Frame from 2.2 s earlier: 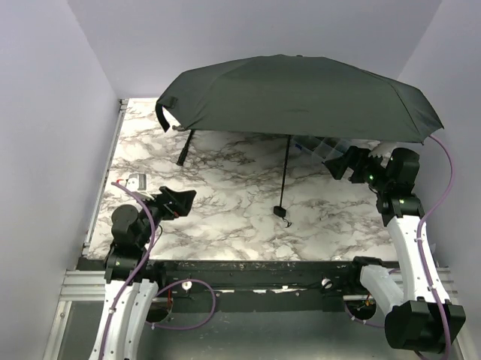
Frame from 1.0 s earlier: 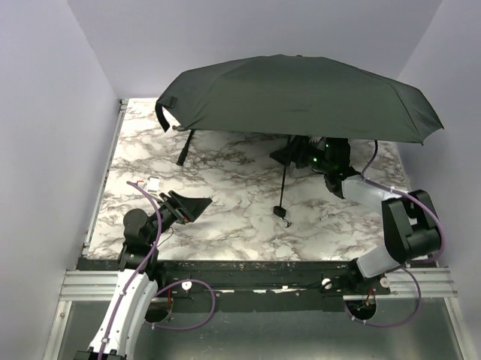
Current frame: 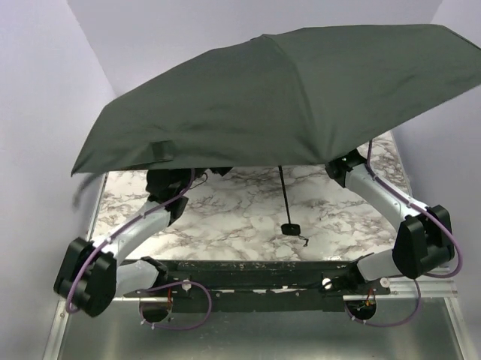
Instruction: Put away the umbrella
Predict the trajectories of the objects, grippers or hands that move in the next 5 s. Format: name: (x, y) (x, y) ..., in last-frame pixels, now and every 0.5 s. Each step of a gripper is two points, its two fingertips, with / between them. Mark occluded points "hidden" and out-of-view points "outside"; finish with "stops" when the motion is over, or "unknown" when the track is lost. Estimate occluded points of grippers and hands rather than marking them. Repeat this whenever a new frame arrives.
dark green umbrella: (277, 110) (277, 103) (278, 124) (275, 137) (272, 152) (271, 152) (274, 145) (279, 134) (280, 130) (281, 128) (282, 125)
robot's left gripper: (243, 136)/(247, 145) (263, 114)/(268, 118) (270, 110)/(270, 110) (268, 123)/(268, 123) (258, 124)/(266, 127) (257, 135)/(263, 146) (239, 109)/(249, 115) (244, 90)/(258, 84) (248, 78)/(260, 73) (253, 65)/(261, 62) (258, 63)/(266, 60)
robot's right gripper: (260, 152)/(260, 151) (258, 159)/(258, 159) (259, 160)/(259, 159) (263, 157)/(262, 145) (257, 156)/(257, 155) (262, 158)/(261, 156) (261, 145)/(261, 144) (262, 138)/(263, 136) (263, 134)/(265, 133) (264, 131)/(266, 129) (266, 129)/(267, 128)

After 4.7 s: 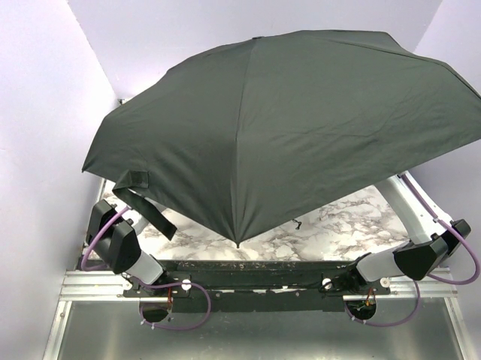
dark green umbrella: (281, 128) (282, 123) (284, 120) (287, 134) (290, 134) (281, 101) (285, 121) (302, 126) (322, 110) (329, 102) (332, 99)
robot's left gripper: (254, 66)/(262, 62) (262, 61)/(266, 59) (266, 62)/(269, 61) (273, 101)/(276, 100) (275, 103)/(277, 101) (253, 46)/(256, 44) (259, 72)/(262, 71) (293, 139)/(295, 138) (288, 230)/(292, 242) (211, 209)/(211, 250) (202, 177)/(221, 194)
robot's right gripper: (265, 130)/(266, 129) (266, 129)/(268, 128) (269, 125)/(271, 124) (276, 140)/(277, 138) (275, 165)/(285, 150) (276, 191)/(279, 181) (276, 159)/(276, 158) (276, 162)/(276, 161) (307, 125)/(308, 125) (318, 114)/(318, 113) (313, 120)/(314, 120)

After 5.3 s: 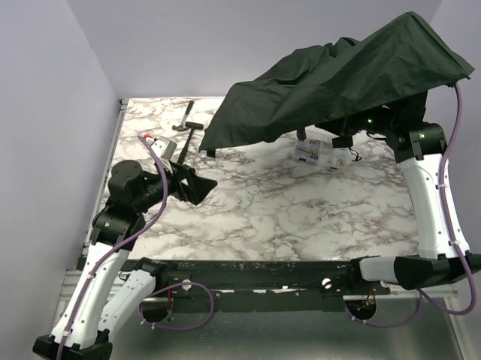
dark green umbrella: (337, 92) (339, 117) (338, 150) (340, 154) (337, 164) (327, 168) (314, 167) (312, 151) (312, 148) (303, 159) (296, 165)
robot's left gripper: (196, 170)/(216, 181) (192, 174)/(213, 192) (189, 190)/(207, 210) (202, 202)/(212, 204) (218, 196)/(219, 196) (248, 189)/(250, 188) (251, 172)/(256, 173) (231, 211)/(237, 229) (247, 227)/(254, 238) (273, 182)/(273, 182) (275, 183)/(281, 191)
robot's right gripper: (316, 122)/(317, 122) (315, 132)/(316, 132) (325, 145)/(326, 144) (316, 151)/(316, 150) (313, 158)/(313, 157) (309, 163)/(309, 162) (306, 160)/(307, 159) (307, 152)/(307, 151) (307, 151)/(307, 150) (302, 177)/(302, 176) (304, 183)/(305, 182)

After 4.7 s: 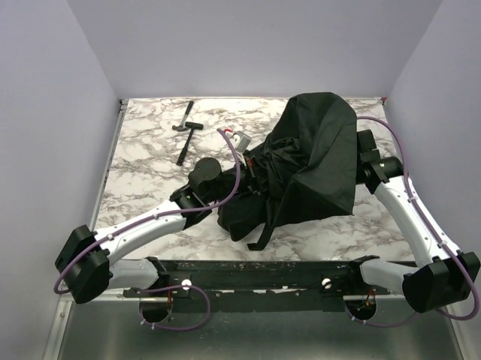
dark green umbrella: (296, 168) (296, 162) (295, 161) (296, 155) (299, 140) (302, 133) (305, 136) (306, 137) (306, 137) (303, 131) (304, 133)
robot's left gripper: (284, 173)/(285, 174) (257, 194)/(265, 208) (214, 208)/(230, 216) (223, 216)/(232, 229) (231, 217)/(240, 237) (234, 206)/(245, 235) (246, 222)/(250, 246) (252, 223)/(255, 245) (255, 234)/(255, 240) (247, 218)/(254, 233) (217, 211)/(231, 222)
robot's right gripper: (301, 191)/(302, 189) (305, 176)/(305, 175) (307, 170)/(307, 169) (306, 165)/(306, 163) (307, 147)/(307, 146) (311, 143)/(311, 141) stops

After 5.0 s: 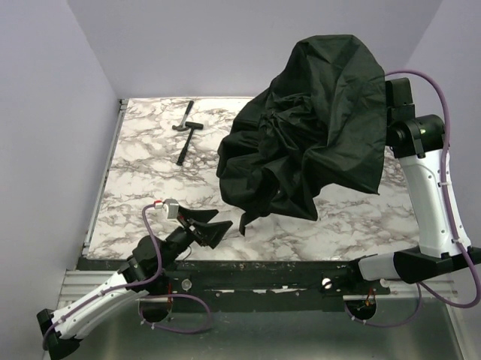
dark green umbrella: (304, 133) (310, 146) (307, 143) (306, 143) (306, 143) (306, 144) (301, 140) (299, 135) (313, 129) (321, 133) (322, 147)
robot's left gripper: (217, 211)/(231, 222) (229, 206)/(242, 233) (251, 231)/(252, 260) (253, 237)/(252, 264) (256, 246)/(254, 264) (256, 251)/(255, 261) (261, 255)/(260, 257) (247, 227)/(247, 228) (230, 211)/(230, 211) (215, 183)/(216, 184) (217, 177)/(217, 178)
robot's right gripper: (313, 144)/(314, 143) (314, 149)/(314, 148) (309, 146)/(308, 144) (306, 147)/(306, 145) (306, 147)/(305, 145) (307, 147)/(306, 146) (302, 146)/(302, 145) (306, 142)/(306, 140) (317, 131)/(317, 130) (327, 135)/(327, 134) (325, 154)/(325, 152)

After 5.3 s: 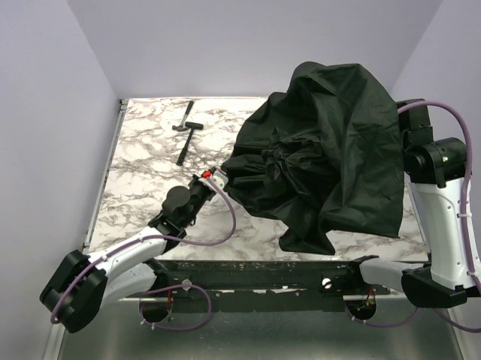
dark green umbrella: (319, 160) (312, 182) (305, 210) (300, 224) (283, 229) (264, 230) (268, 231) (259, 213) (252, 205) (258, 202) (263, 202)
robot's left gripper: (216, 168)/(216, 168) (226, 157)/(226, 157) (234, 160)/(234, 160) (242, 158)/(243, 158) (249, 150)/(250, 150) (252, 145)/(252, 146) (259, 149)/(259, 149) (253, 154)/(253, 155) (252, 160)/(252, 160) (249, 154)/(249, 154) (252, 147)/(252, 147)
robot's right gripper: (322, 163)/(322, 162) (313, 190)/(312, 189) (304, 212)/(303, 211) (304, 226)/(303, 225) (298, 236)/(297, 235) (288, 238)/(287, 237) (293, 251)/(293, 250) (276, 230)/(276, 230) (272, 230)/(270, 227) (278, 207)/(278, 192) (286, 210)/(283, 185)

